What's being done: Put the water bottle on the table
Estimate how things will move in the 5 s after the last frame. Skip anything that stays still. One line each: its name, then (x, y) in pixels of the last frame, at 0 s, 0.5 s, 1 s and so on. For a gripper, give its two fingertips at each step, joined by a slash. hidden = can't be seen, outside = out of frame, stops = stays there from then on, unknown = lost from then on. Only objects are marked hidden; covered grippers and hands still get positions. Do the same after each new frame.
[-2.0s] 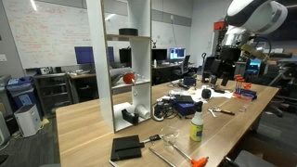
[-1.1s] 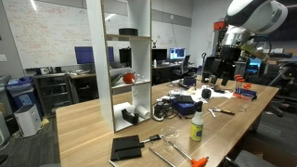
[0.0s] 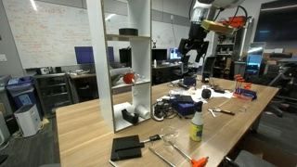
gripper: (196, 62)/(183, 62) (178, 58)/(165, 60) (158, 70)/(146, 73) (149, 73)/(140, 77) (149, 71)/(142, 76) (147, 73)/(141, 78) (145, 75)/(139, 81) (144, 76)/(139, 81) (143, 78)/(141, 80) (142, 78)/(141, 79) (144, 79)/(143, 80)

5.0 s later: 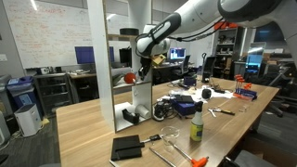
clear plastic water bottle: (135, 76) (149, 76) (163, 76) (172, 84) (170, 102) (168, 111) (167, 114) (166, 118) (165, 121) stops
gripper: (144, 79)/(143, 80) (162, 78)/(160, 79) (177, 76)/(176, 77) (186, 85)/(184, 86) (183, 103)/(182, 104) (183, 114)/(182, 115) (179, 117)/(178, 118) (178, 121)/(175, 122) (179, 117)/(171, 121) (180, 100)/(171, 104) (183, 78)/(173, 82)

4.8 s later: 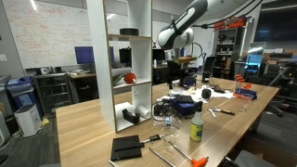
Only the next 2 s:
gripper: (182, 86)/(172, 89) (187, 71)/(176, 74) (203, 71)/(191, 75) (210, 76)/(194, 77) (213, 78)/(196, 79)

